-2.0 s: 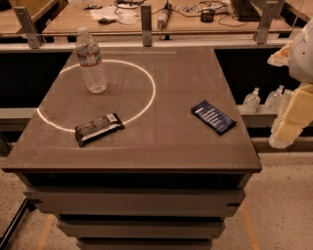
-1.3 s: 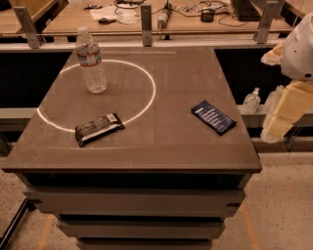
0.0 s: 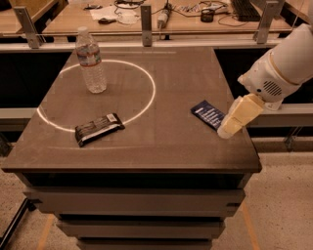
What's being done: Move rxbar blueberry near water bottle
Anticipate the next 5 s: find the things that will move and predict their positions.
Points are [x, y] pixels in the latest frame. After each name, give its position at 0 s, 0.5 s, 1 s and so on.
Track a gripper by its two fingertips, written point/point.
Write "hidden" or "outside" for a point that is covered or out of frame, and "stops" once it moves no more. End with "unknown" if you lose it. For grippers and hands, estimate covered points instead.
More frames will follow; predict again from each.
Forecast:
blue rxbar blueberry snack bar: [214, 118] [214, 118] [214, 118] [214, 118] [213, 118] [212, 118] [210, 119] [212, 117] [217, 111] stops
robot gripper: [223, 135]/[240, 80] [216, 137]/[235, 84] [209, 141]/[228, 88] [206, 134]/[215, 104] [205, 129]/[210, 110] [206, 124]/[208, 113] [207, 120]/[206, 115] [207, 123]/[208, 113] [204, 133]/[213, 106] [207, 134]/[218, 97] [210, 135]/[224, 88]

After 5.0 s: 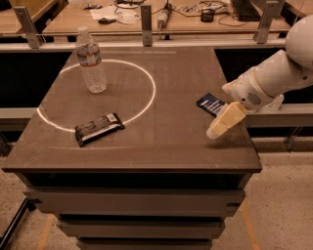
blue rxbar blueberry snack bar: [219, 109] [218, 110] [217, 111] [216, 115] [211, 114] [205, 103] [192, 88] [180, 81] [162, 78] [142, 78] [131, 80]
robot gripper: [210, 135]/[224, 88] [210, 132]/[224, 92] [209, 127]/[219, 100] [209, 122]/[215, 104] [205, 119]/[209, 103] [199, 108]/[203, 92] [187, 93]/[190, 77] [175, 86]/[178, 70] [158, 82]/[161, 66] [137, 81]/[140, 66] [125, 83]/[129, 69]

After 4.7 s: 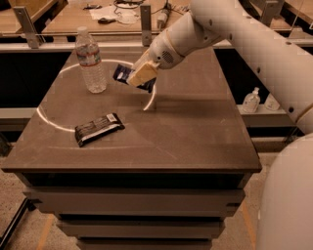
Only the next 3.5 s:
blue rxbar blueberry snack bar: [134, 79] [129, 80] [125, 82] [124, 85] [125, 92] stops
robot gripper: [130, 83]/[133, 67] [123, 84]/[128, 70] [119, 85]/[124, 71] [117, 87]/[123, 72] [114, 91]/[124, 70] [117, 97]/[133, 61] [133, 92]/[142, 58] [147, 87]/[150, 55]

